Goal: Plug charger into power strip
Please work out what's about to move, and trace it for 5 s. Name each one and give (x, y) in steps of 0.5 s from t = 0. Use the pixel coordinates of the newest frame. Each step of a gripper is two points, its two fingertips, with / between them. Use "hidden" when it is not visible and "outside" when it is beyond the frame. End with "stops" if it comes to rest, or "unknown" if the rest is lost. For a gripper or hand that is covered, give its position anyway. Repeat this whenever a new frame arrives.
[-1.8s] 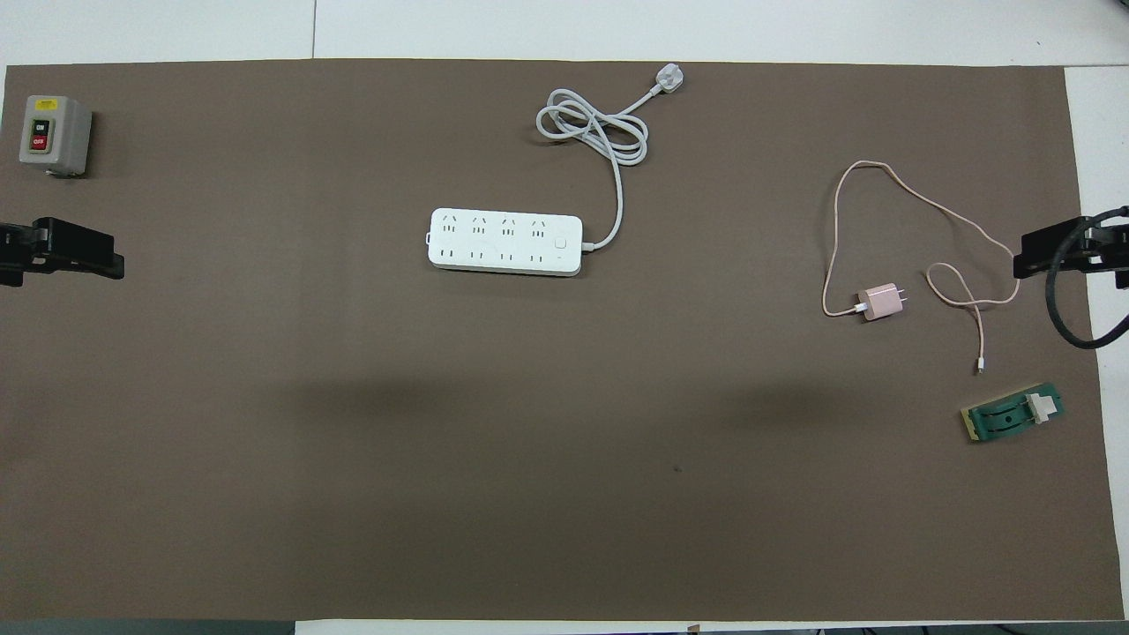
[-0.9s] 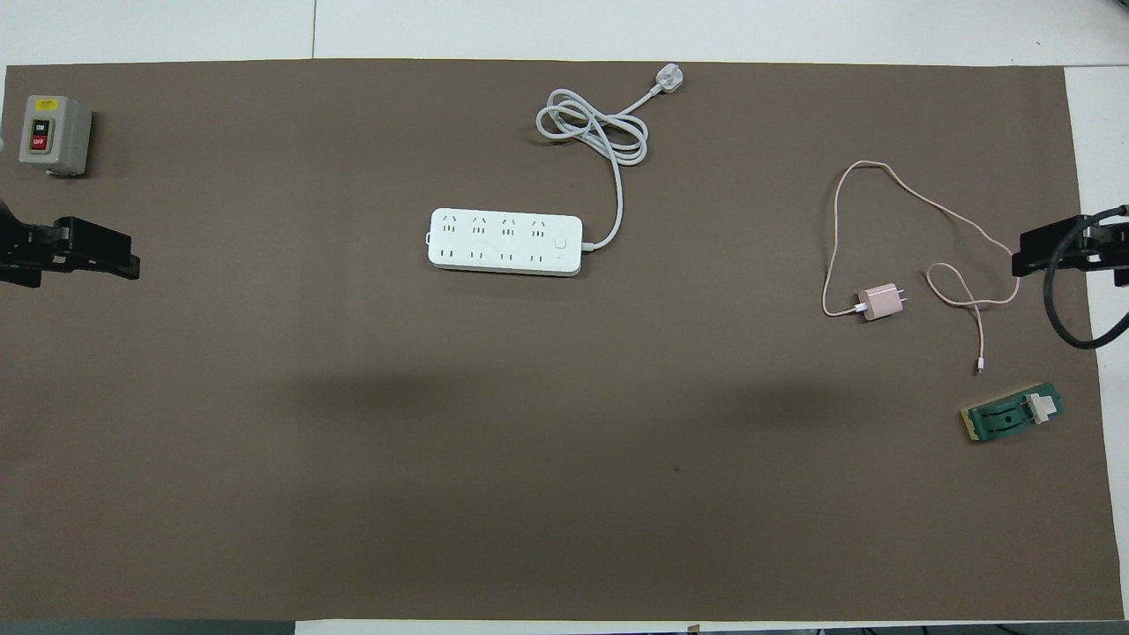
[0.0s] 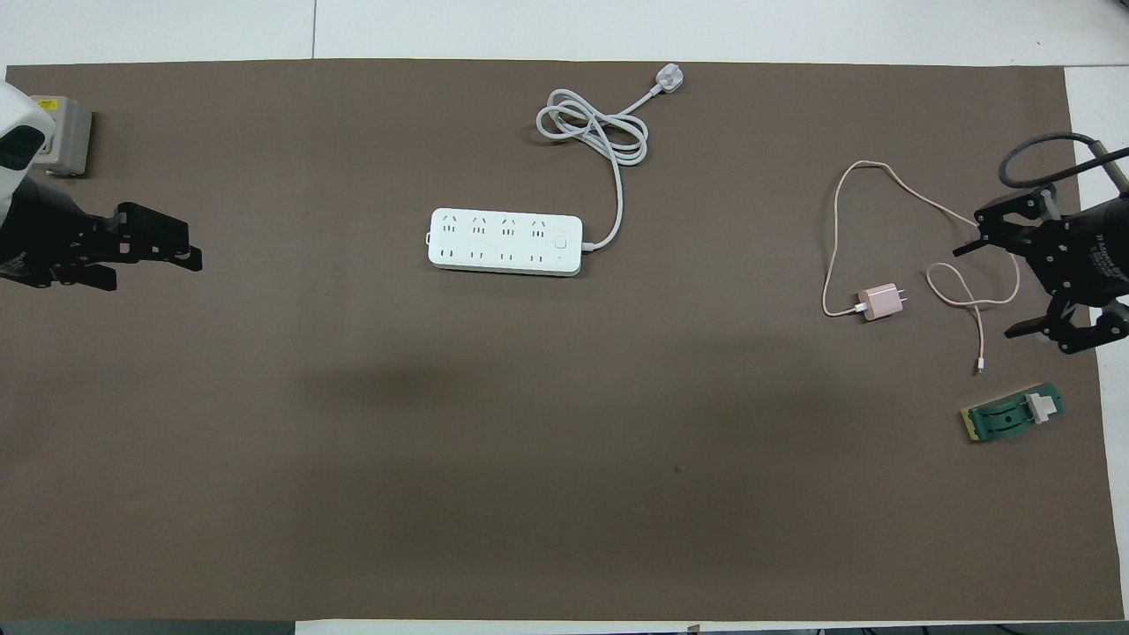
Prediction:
pink charger with cable: (880, 302) (880, 302) (880, 302) (880, 302) (880, 302) (880, 302) (880, 302) (881, 303) (883, 308) (880, 302) (839, 279)
robot's left gripper: (191, 261)/(109, 279) (253, 234)/(194, 275) (293, 165)/(262, 214) (325, 153)/(321, 182) (359, 208)/(367, 216) (388, 264)/(396, 270) (426, 300)/(435, 311) (449, 286)/(464, 304) (477, 276)/(490, 295) (486, 267)/(499, 289) (488, 261)/(501, 284)
robot's right gripper: (1012, 326)/(962, 253) (936, 323)/(915, 251) (912, 316)/(898, 250) (907, 320)/(888, 257) (891, 323)/(872, 263) (899, 332)/(881, 273) (897, 334)/(878, 276) (893, 334)/(875, 281) (882, 324)/(872, 294) (880, 322)/(870, 293) (849, 289)/(839, 256)

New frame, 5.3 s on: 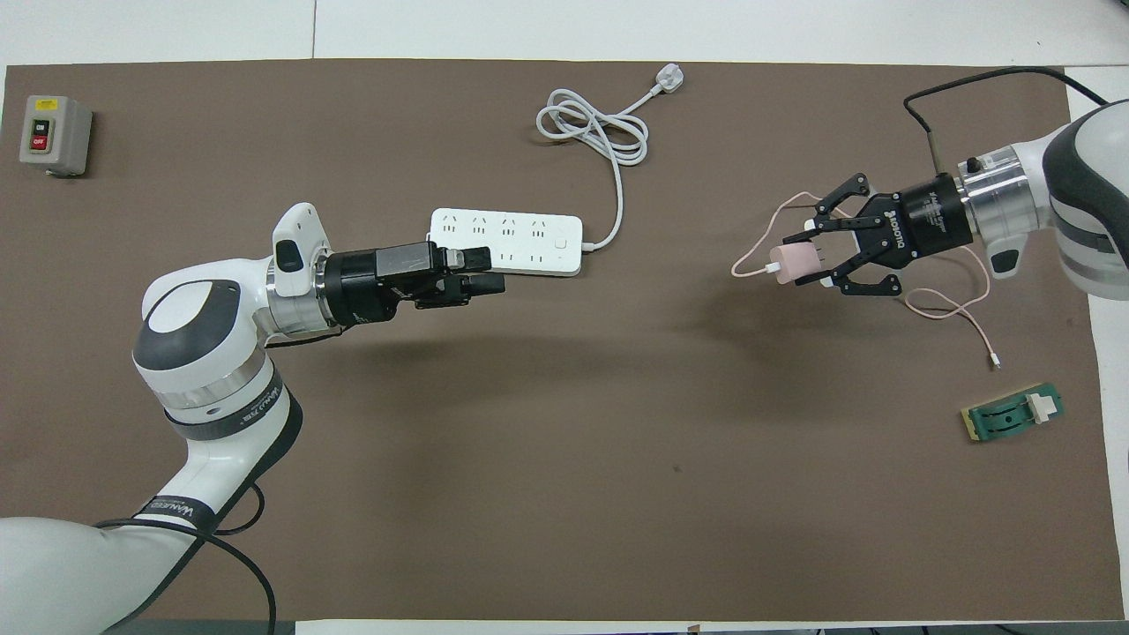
pink charger with cable: (796, 263) (681, 253) (598, 258) (563, 262) (536, 264) stops
robot's left gripper: (487, 256)/(500, 278) (487, 254)/(501, 277) (484, 243)/(498, 266) (484, 230)/(491, 255) (512, 234)/(511, 257) (515, 235)/(511, 254) (516, 247)/(510, 261) (516, 247)/(510, 258) (525, 249)/(519, 258) stops
robot's right gripper: (793, 279)/(782, 245) (684, 268)/(675, 230) (592, 278)/(586, 240) (562, 282)/(557, 243) (530, 285)/(526, 246) stops

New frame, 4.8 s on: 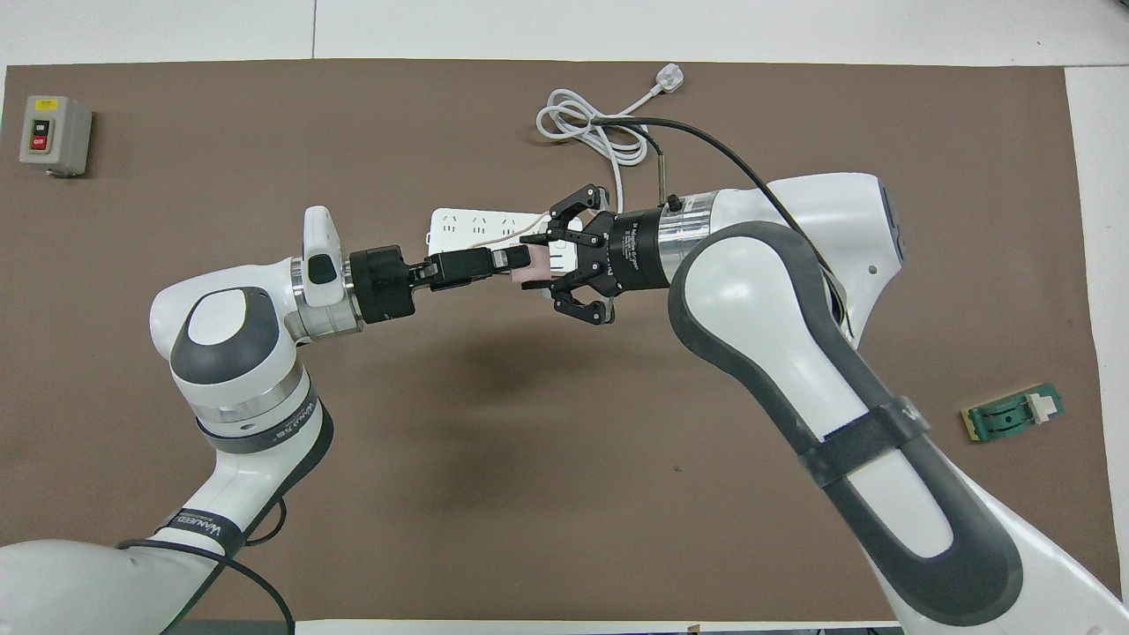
pink charger with cable: (531, 263) (529, 261) (523, 251) (438, 212) (355, 189) (250, 212) (282, 236) (332, 251) (354, 248) (348, 240) (357, 230)
robot's left gripper: (525, 250)/(521, 253) (525, 249)/(522, 251) (517, 240)/(514, 242) (431, 199)/(427, 203) (350, 171)/(338, 178) (246, 195)/(223, 205) (284, 218)/(265, 239) (336, 235)/(321, 259) (361, 235)/(346, 257) (343, 227)/(333, 251) (350, 215)/(350, 240)
robot's right gripper: (528, 283)/(525, 244) (529, 298)/(526, 235) (548, 300)/(541, 222) (634, 265)/(606, 196) (797, 243)/(744, 189) (912, 283)/(835, 240) (973, 292)/(893, 252) (1014, 279)/(929, 252) (1077, 269)/(990, 257) (1067, 258)/(977, 256) (1063, 263)/(973, 261)

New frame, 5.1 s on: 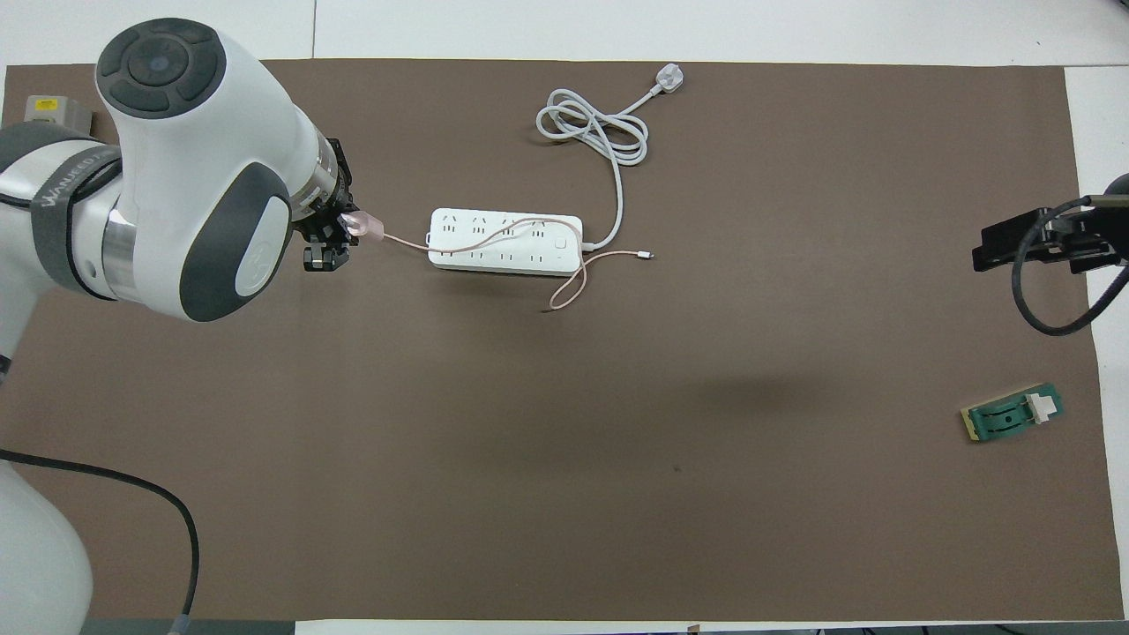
pink charger with cable: (360, 228) (354, 247) (342, 400) (355, 388) (366, 293) (393, 237) (435, 223) (446, 233) (441, 244) stops
robot's left gripper: (349, 214)/(349, 239) (343, 233)/(341, 257) (337, 375)/(325, 401) (349, 393)/(337, 418) (354, 271)/(348, 293) (378, 202)/(374, 226) (429, 210)/(426, 231) (438, 218)/(435, 239) (432, 231)/(428, 252) stops

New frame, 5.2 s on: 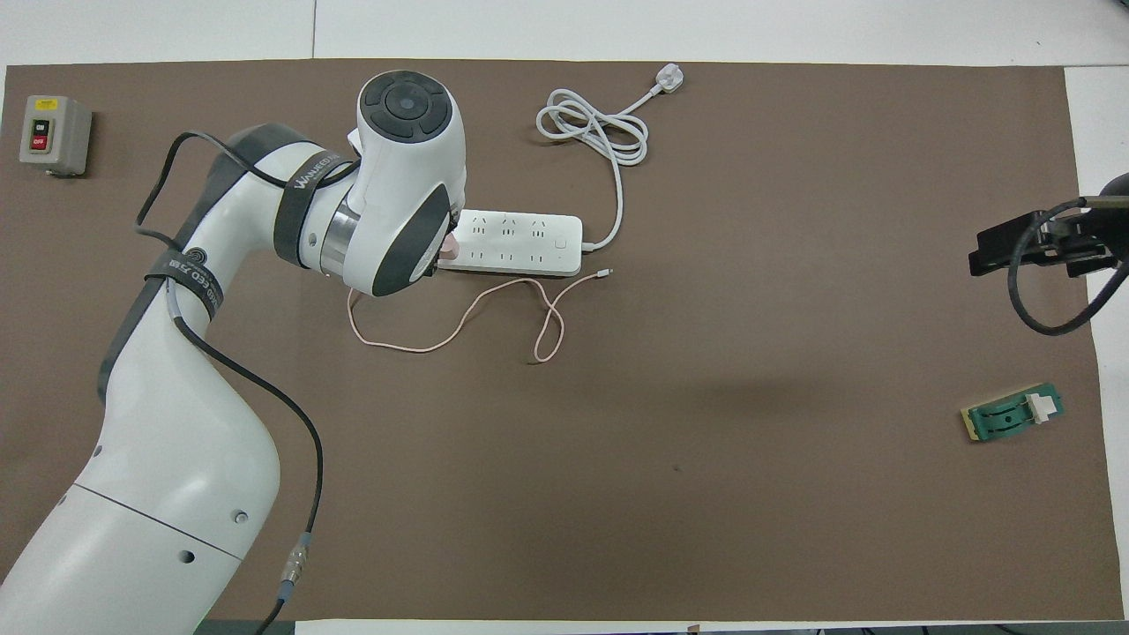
robot's left gripper: (435, 232)/(432, 253) (436, 234)/(433, 254) (437, 234)/(434, 254) (439, 236)/(435, 256) (439, 236)/(435, 256) (439, 236)/(435, 256) (442, 213)/(432, 273) (333, 149)/(306, 236) (280, 167)/(215, 233) (223, 187)/(130, 195) (210, 191)/(118, 182)

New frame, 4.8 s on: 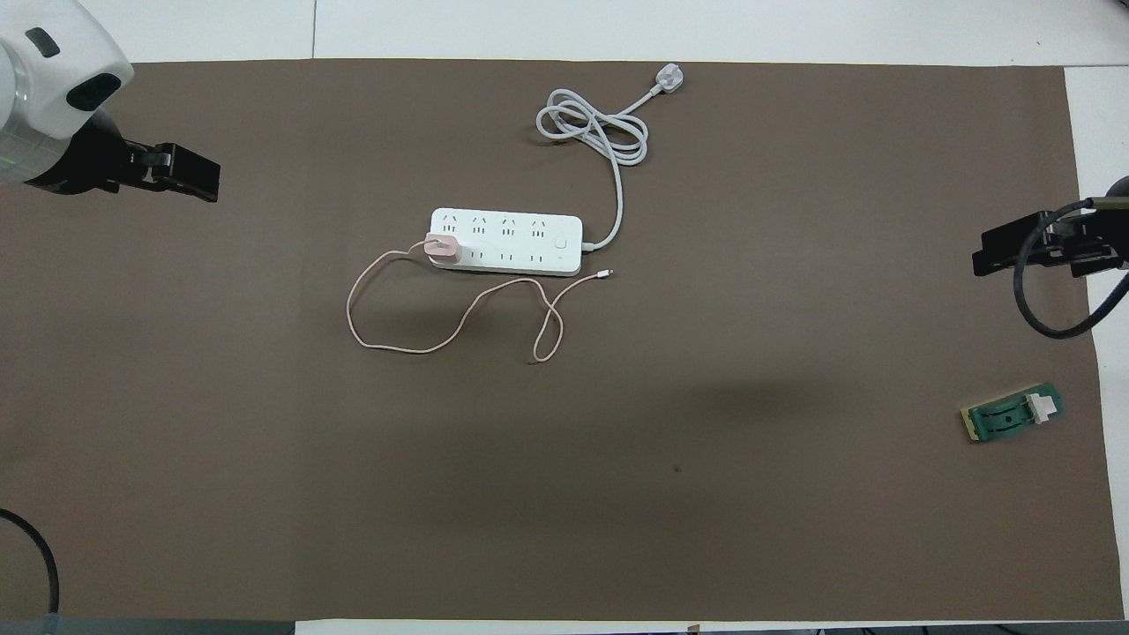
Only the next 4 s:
robot's left gripper: (208, 190)/(115, 182) (219, 192)/(128, 183) (223, 186)/(132, 192) (207, 192)/(115, 203) (171, 220)/(78, 241) (167, 225)/(75, 248) (173, 225)/(82, 246) (176, 225)/(84, 243) (178, 224)/(86, 234)

